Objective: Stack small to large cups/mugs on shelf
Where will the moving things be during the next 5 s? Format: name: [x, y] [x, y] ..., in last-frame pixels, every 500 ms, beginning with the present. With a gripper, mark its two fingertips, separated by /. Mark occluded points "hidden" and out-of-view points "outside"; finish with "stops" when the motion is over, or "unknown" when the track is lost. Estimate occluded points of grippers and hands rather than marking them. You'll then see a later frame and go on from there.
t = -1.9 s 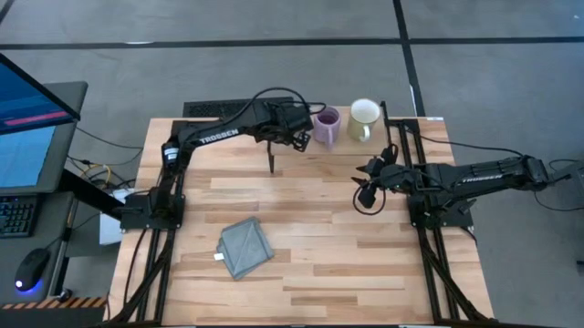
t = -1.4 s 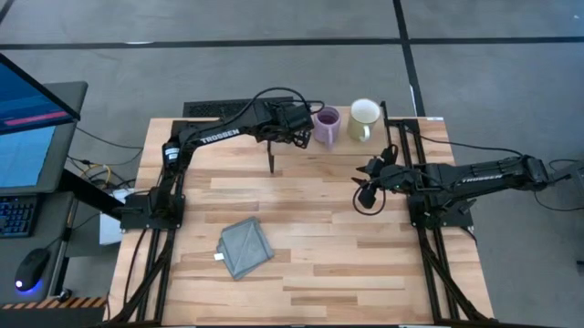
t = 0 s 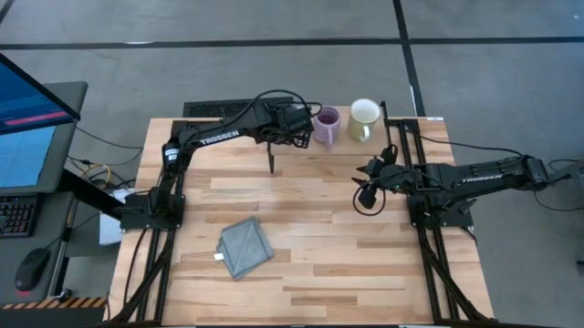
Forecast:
robot's left gripper: [282, 134]/[284, 134] [283, 135]/[286, 136] [286, 135]/[289, 136] [289, 136]/[292, 137] [288, 137]/[293, 138] [288, 139]/[297, 141] [289, 142]/[298, 143] [290, 144]/[299, 145] [291, 146]/[300, 148] [284, 157]/[293, 159] [305, 153]/[312, 159]

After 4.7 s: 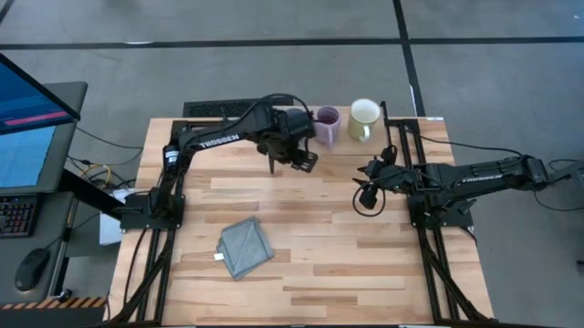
robot's left gripper: [290, 162]/[299, 165] [302, 141]/[308, 149] [276, 117]/[281, 128] [238, 126]/[242, 136] [228, 143]/[232, 152] [233, 154]/[236, 162] [235, 162]/[238, 171] [225, 166]/[227, 175] [217, 158]/[221, 167] [212, 150]/[217, 157] [206, 144]/[212, 151]
robot's right gripper: [353, 179]/[358, 169] [351, 176]/[356, 166] [355, 157]/[360, 146] [373, 152]/[377, 141] [366, 164]/[369, 153] [365, 175]/[367, 164] [360, 186]/[362, 175] [361, 186]/[362, 175] [364, 165]/[369, 155] [369, 152]/[376, 144] [370, 150]/[378, 142]

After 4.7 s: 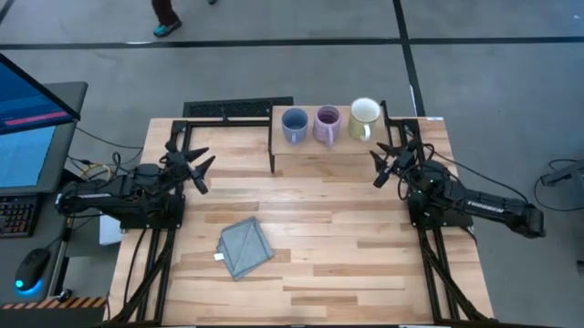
robot's left gripper: [210, 149]/[216, 156] [206, 144]/[212, 151] [200, 143]/[207, 149] [206, 142]/[213, 149] [204, 137]/[211, 142] [198, 132]/[206, 136] [198, 134]/[206, 138] stops

